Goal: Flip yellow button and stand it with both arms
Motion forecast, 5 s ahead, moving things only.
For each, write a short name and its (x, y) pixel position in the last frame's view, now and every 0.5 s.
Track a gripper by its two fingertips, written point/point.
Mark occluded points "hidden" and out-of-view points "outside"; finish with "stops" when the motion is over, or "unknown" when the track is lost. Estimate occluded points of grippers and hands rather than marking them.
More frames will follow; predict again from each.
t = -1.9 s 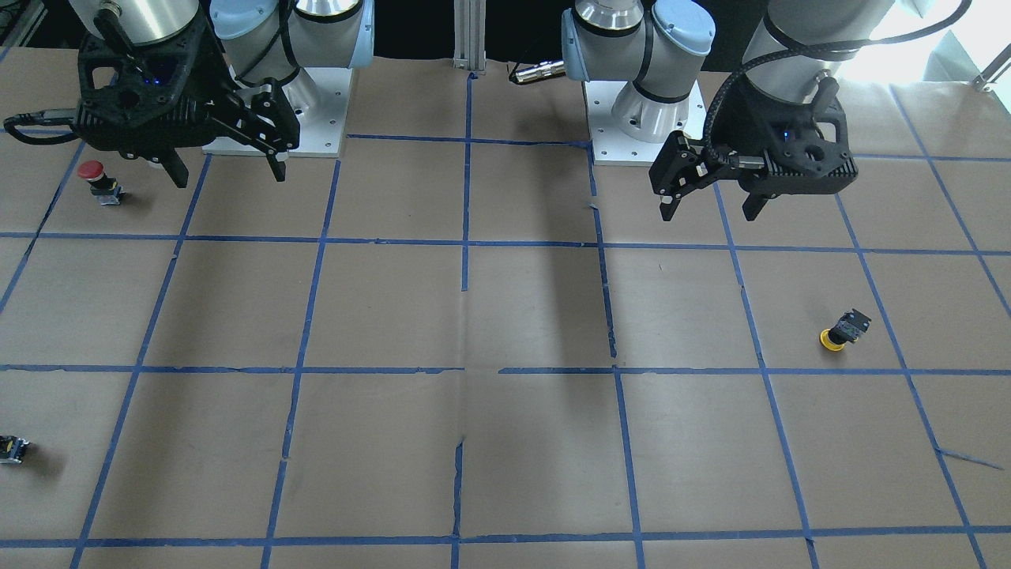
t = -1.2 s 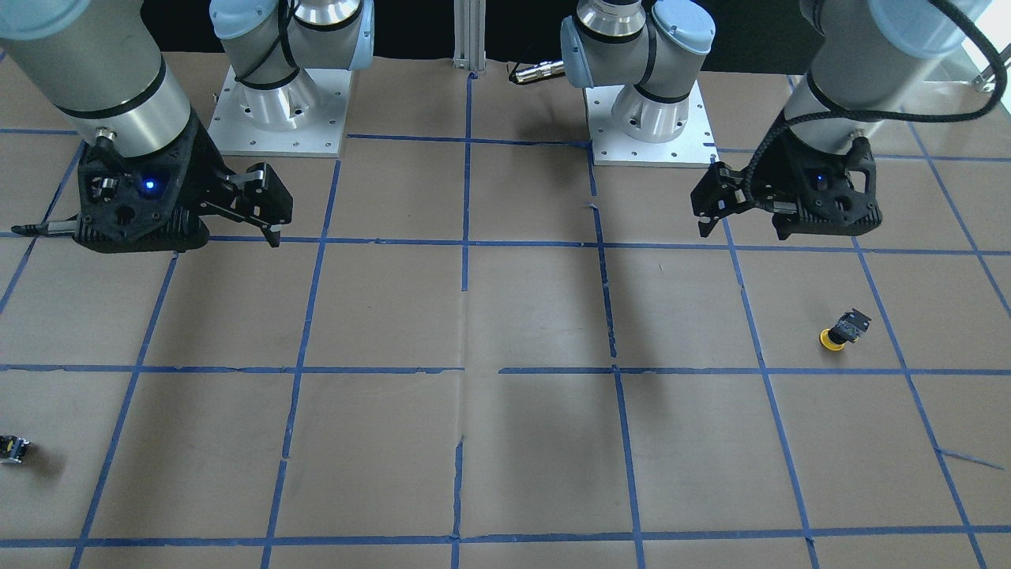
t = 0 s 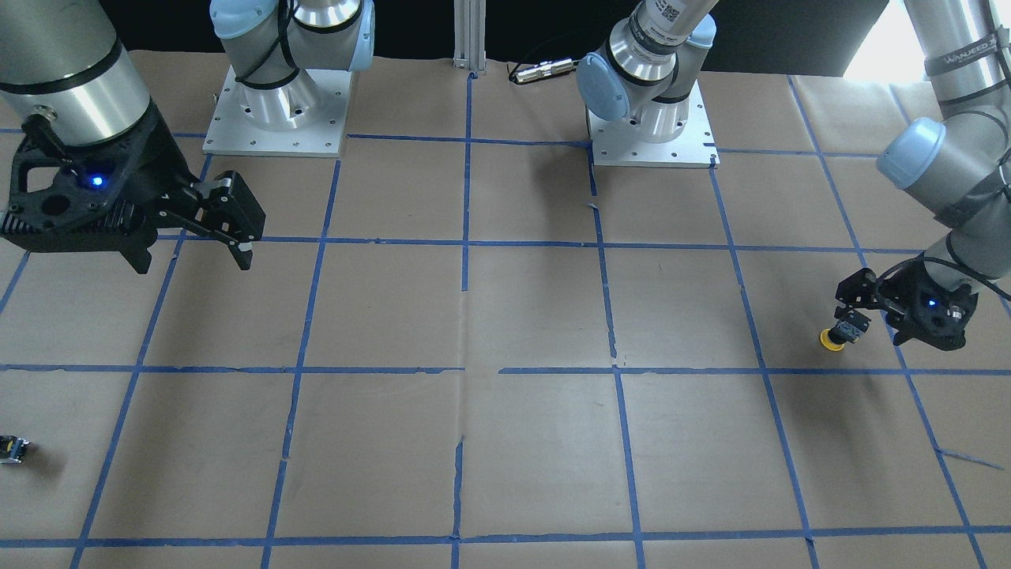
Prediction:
yellow push button: (845, 330) (845, 330) (845, 330) (807, 306) (758, 275) (676, 218) (570, 142) (474, 72) (468, 63) (463, 55) (463, 54)
robot's left gripper: (892, 339)/(837, 315) (870, 340)/(821, 314) (858, 337)/(832, 322) (858, 330)/(835, 317) (799, 295)/(778, 279) (668, 223)/(654, 201) (552, 140)/(545, 108) (477, 82)/(473, 47) (467, 65)/(465, 32) stops
robot's right gripper: (244, 266)/(151, 269) (250, 236)/(163, 237) (242, 190)/(155, 189) (242, 179)/(155, 178) (245, 161)/(157, 161) (238, 179)/(151, 174) (203, 184)/(129, 173) (219, 151)/(174, 135) (279, 111)/(259, 77) (385, 73)/(366, 29) (404, 68)/(396, 22)

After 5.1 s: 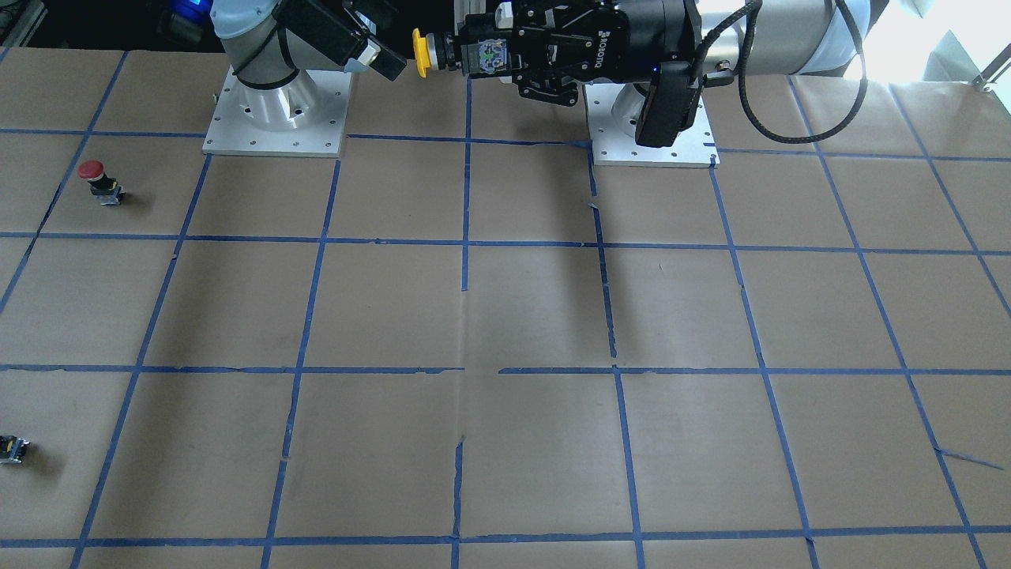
yellow push button: (463, 54) (461, 55) (461, 55) (461, 55) (460, 51) (457, 48) (392, 93) (337, 135) (284, 176) (221, 230) (160, 254)
robot's left gripper: (467, 64)/(465, 30) (467, 66)/(464, 32) (467, 66)/(464, 32) (467, 66)/(464, 32) (473, 75)/(470, 16) (481, 85)/(474, 15) (513, 132)/(485, 74) (585, 185)/(538, 147) (670, 214)/(611, 193) (744, 249)/(671, 238) (737, 258)/(662, 248)
robot's right gripper: (403, 71)/(396, 25) (413, 69)/(406, 23) (441, 66)/(430, 24) (446, 65)/(438, 39) (445, 58)/(440, 40) (431, 68)/(423, 52) (379, 103)/(360, 95) (324, 134)/(293, 132) (297, 179)/(266, 186) (239, 232)/(211, 247) (149, 251)/(126, 271)

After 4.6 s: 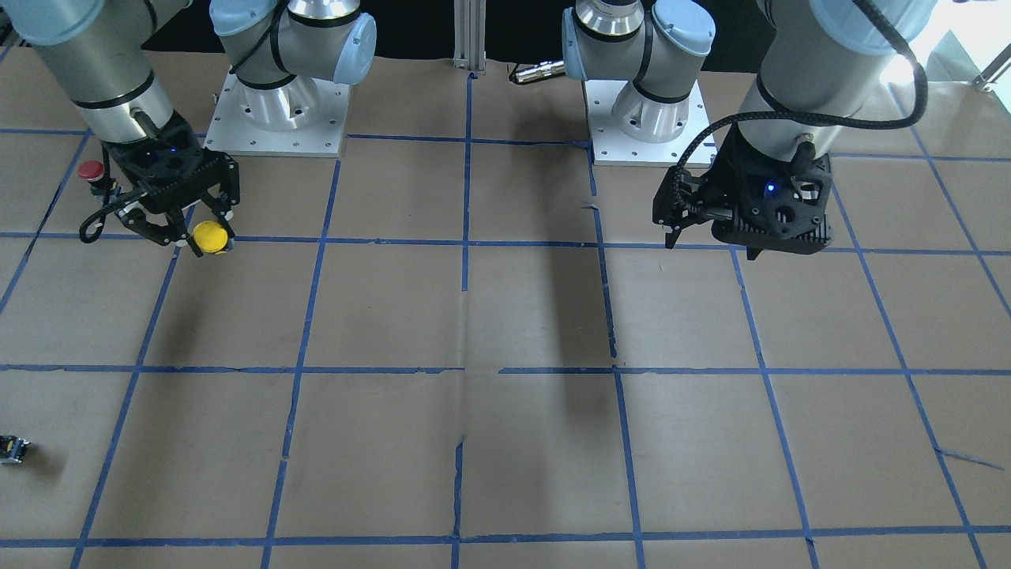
yellow push button: (213, 237) (153, 257) (95, 275) (81, 273) (67, 271) (60, 272) (68, 275) stops
robot's right gripper: (228, 235)/(201, 251) (140, 254)/(117, 274) (81, 265)/(65, 286) (66, 263)/(53, 281) (71, 257)/(59, 275) (58, 258)/(46, 276) (60, 250)/(37, 281) (19, 239)/outside outside (49, 244)/outside (163, 233)/(73, 284)

